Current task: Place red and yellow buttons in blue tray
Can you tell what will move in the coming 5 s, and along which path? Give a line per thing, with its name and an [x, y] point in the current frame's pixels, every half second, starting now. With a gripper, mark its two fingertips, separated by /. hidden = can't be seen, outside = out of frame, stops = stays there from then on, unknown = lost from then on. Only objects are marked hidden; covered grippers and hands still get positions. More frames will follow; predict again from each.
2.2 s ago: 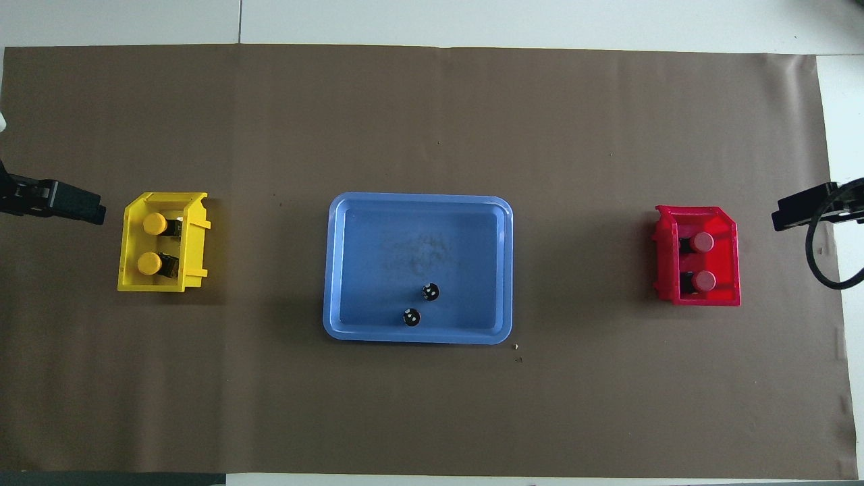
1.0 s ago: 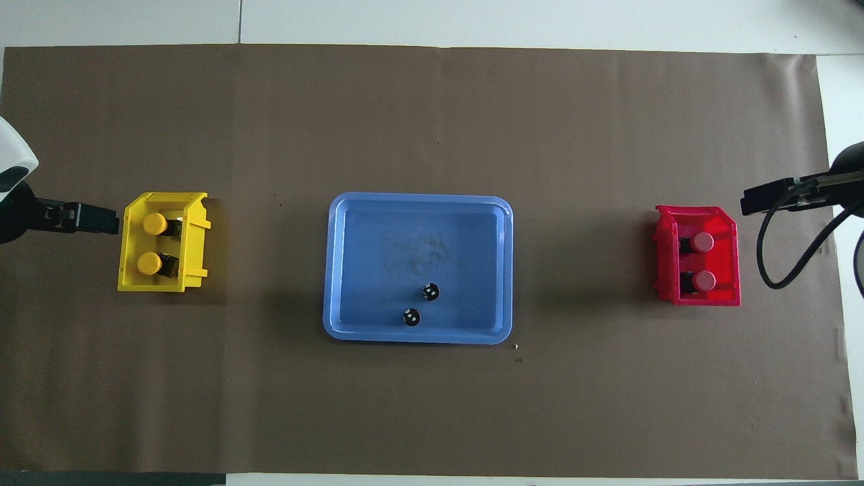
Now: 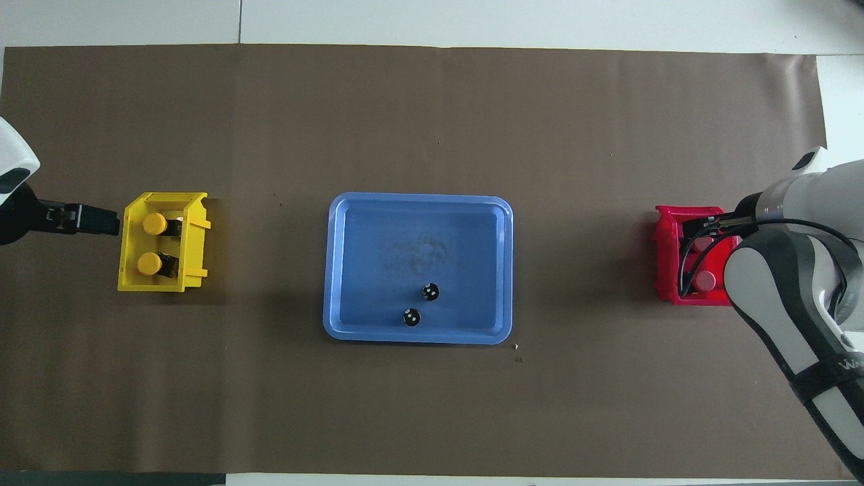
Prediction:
yellow push button: [162, 225] [162, 225] [162, 225] [162, 225] [162, 225] [162, 225] [162, 225] [141, 210] [204, 207] hidden hidden
red push button: [697, 243] [697, 243] [697, 243] [697, 243] [657, 199] hidden hidden hidden [429, 234] stops
robot's left gripper: [111, 225]/[43, 222] [111, 225]/[43, 222] [111, 225]/[43, 222] [111, 225]/[43, 222] [109, 225]/[41, 223] [137, 217]/[90, 217] [165, 218]/[130, 219] [165, 221]/[144, 222] [198, 184]/[172, 191] [360, 228]/[338, 235] [396, 239]/[374, 245]
robot's right gripper: [730, 226]/[688, 230] [730, 233]/[691, 238] [719, 240]/[686, 244] [717, 242]/[695, 244] [704, 189]/[677, 193] [477, 215]/[453, 213] [443, 232]/[421, 230] [459, 227]/[422, 223] [682, 206]/[618, 207] [752, 261]/[705, 268] [729, 260]/[692, 265]

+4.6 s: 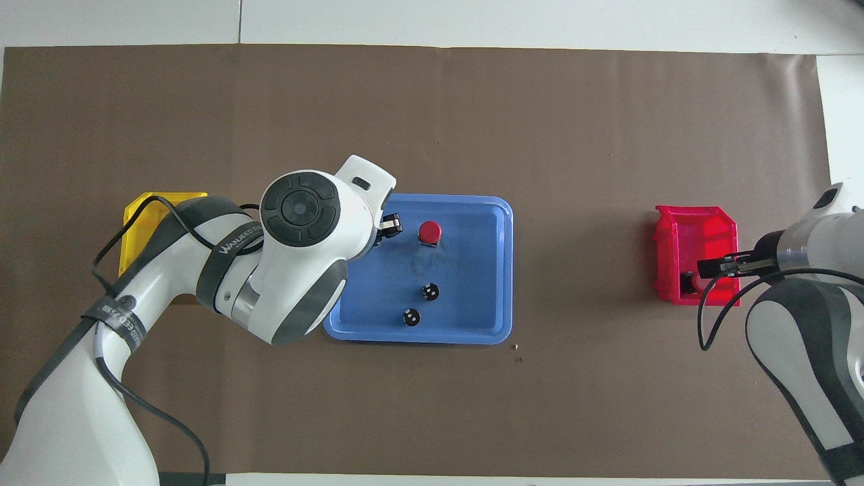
yellow push button: hidden [158, 265] [158, 265] [158, 265] [158, 265] [158, 265] [155, 259] [142, 217] [230, 230] [318, 243] [347, 245]
red push button: [698, 281] [698, 281] [698, 281] [698, 281] [697, 256] [697, 225] hidden hidden hidden [489, 231] [489, 231]
robot's left gripper: [375, 233]/[353, 239] [399, 238]/[370, 247] [330, 219]/[273, 227] [136, 212]/[80, 214] [149, 240]/[113, 241] [164, 255]/[131, 256] [165, 261]/[140, 262] [136, 202]/[111, 205] [319, 236]/[296, 241] [352, 241]/[331, 246] [363, 233]/[326, 242]
robot's right gripper: [746, 261]/[702, 267] [726, 263]/[689, 268] [721, 270]/[688, 275] [715, 278]/[685, 282] [728, 264]/[706, 269] [582, 202]/[557, 203] [497, 218]/[475, 217] [500, 226]/[479, 225] [536, 213]/[485, 208] [732, 202]/[664, 191] outside/[797, 233]

